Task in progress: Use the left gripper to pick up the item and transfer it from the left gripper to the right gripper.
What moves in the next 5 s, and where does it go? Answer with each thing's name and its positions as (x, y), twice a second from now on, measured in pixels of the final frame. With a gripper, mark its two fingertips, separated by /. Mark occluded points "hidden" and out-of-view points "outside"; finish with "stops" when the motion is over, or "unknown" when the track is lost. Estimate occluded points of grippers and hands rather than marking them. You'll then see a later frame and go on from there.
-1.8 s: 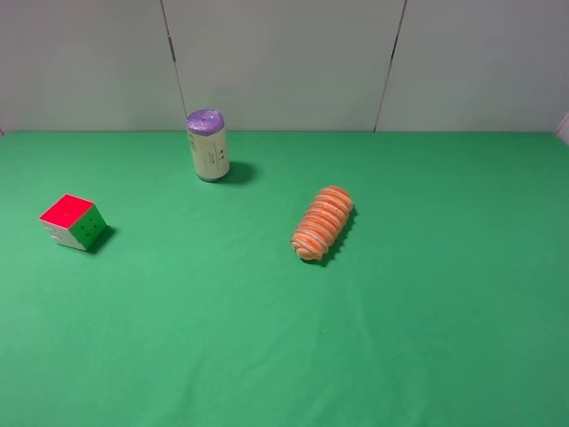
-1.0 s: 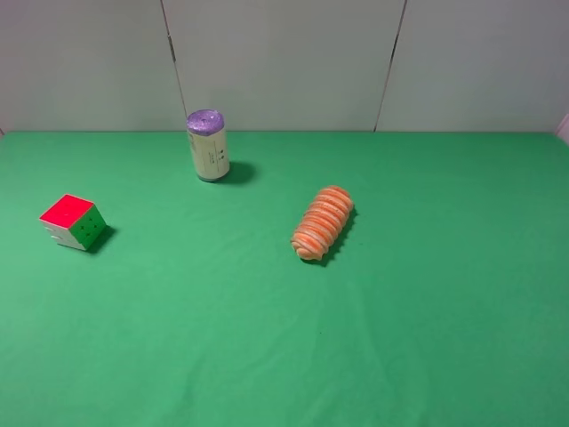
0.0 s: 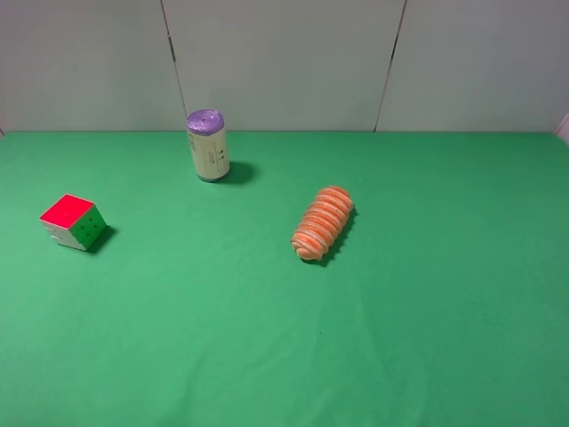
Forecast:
Rubik's cube: (73, 222) (73, 222) (73, 222) (73, 222) (73, 222) (73, 222) (73, 222) (71, 222) (79, 209) (89, 191) (100, 174)
left gripper: outside outside (53, 194)/(0, 187) (68, 204)/(0, 197) (91, 222)/(18, 216) (104, 230)/(35, 225) (101, 228)/(42, 223) (95, 224)/(48, 220) (103, 207)/(56, 206) (115, 187)/(65, 189) (127, 168)/(73, 171)

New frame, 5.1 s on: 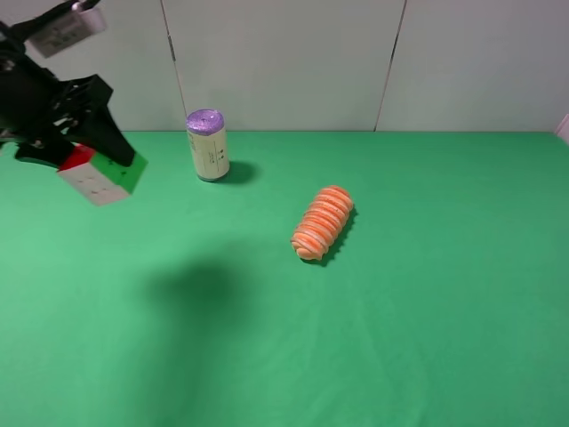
Rubik's cube: (102, 170) (148, 151) (193, 132) (223, 117) (244, 110) (260, 110) (263, 103) (266, 96) (269, 85) (272, 76) (272, 75)
left gripper: (130, 163)/(76, 167) (174, 134)/(122, 152) (218, 106)/(168, 136) (247, 83)/(198, 125) (268, 72)/(218, 123) (285, 69)/(235, 124) (288, 61)/(240, 119) (290, 53)/(245, 114) (292, 40)/(248, 106) (294, 31)/(251, 99) (294, 30)/(252, 98)
right gripper: outside outside outside outside (530, 182)/(567, 136) (442, 170)/(505, 118) (371, 161)/(430, 104) (301, 152)/(355, 89) (271, 114)/(324, 47) (254, 108)/(309, 41) (233, 85)/(284, 20)

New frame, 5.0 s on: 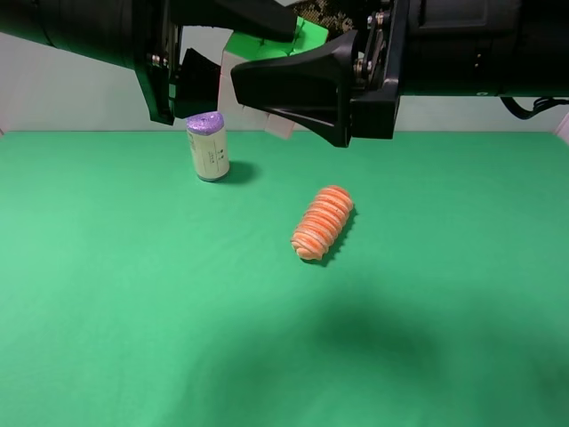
Rubik's cube: (272, 75) (272, 72) (278, 49) (280, 39) (282, 41) (285, 45) (288, 49) (303, 63) (316, 85) (330, 111) (338, 127)
left gripper: (294, 30)/(252, 98) (294, 27)/(252, 95) (299, 2)/(256, 77) (300, 0)/(258, 67) (300, 0)/(259, 82) (300, 0)/(261, 97) (283, 6)/(247, 106) (248, 46)/(211, 121) (207, 81)/(169, 139) (147, 112)/(101, 148) (45, 87)/(0, 129)
right gripper: (233, 85)/(284, 20) (232, 83)/(284, 18) (232, 82)/(284, 19) (241, 70)/(284, 24) (244, 69)/(286, 25) (247, 69)/(287, 26) (254, 73)/(292, 29) (272, 91)/(308, 44) (288, 113)/(322, 67) (303, 137)/(336, 94) (313, 151)/(345, 109)

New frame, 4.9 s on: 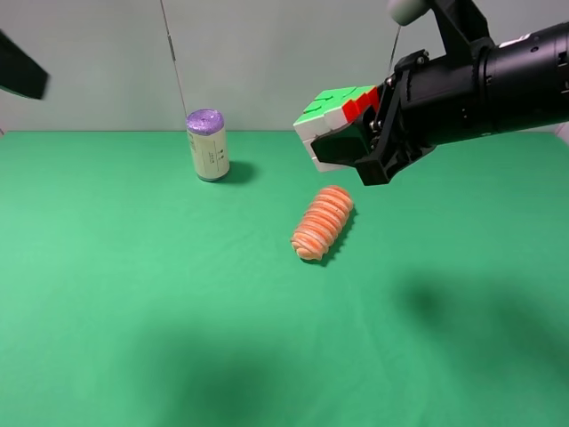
Rubik's cube: (338, 127) (338, 127) (338, 127) (338, 128) (340, 133) (392, 175) (427, 201) (433, 193) (428, 210) (421, 237) (419, 236)
right gripper: (313, 151)/(345, 109) (313, 151)/(345, 109) (313, 151)/(345, 109) (313, 152)/(345, 111) (316, 156)/(348, 117) (370, 197)/(400, 161) (404, 217)/(434, 189) (411, 209)/(445, 183) (408, 224)/(442, 201) (403, 252)/(436, 229) (400, 251)/(436, 228)

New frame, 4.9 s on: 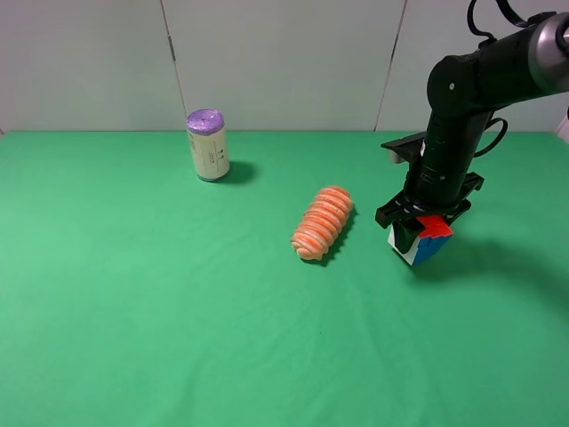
right gripper: (401, 250)/(435, 227) (393, 253)/(441, 232) (394, 244)/(449, 222) (430, 193)/(497, 170) (497, 177)/(543, 154) (537, 171)/(567, 148) outside outside outside outside outside

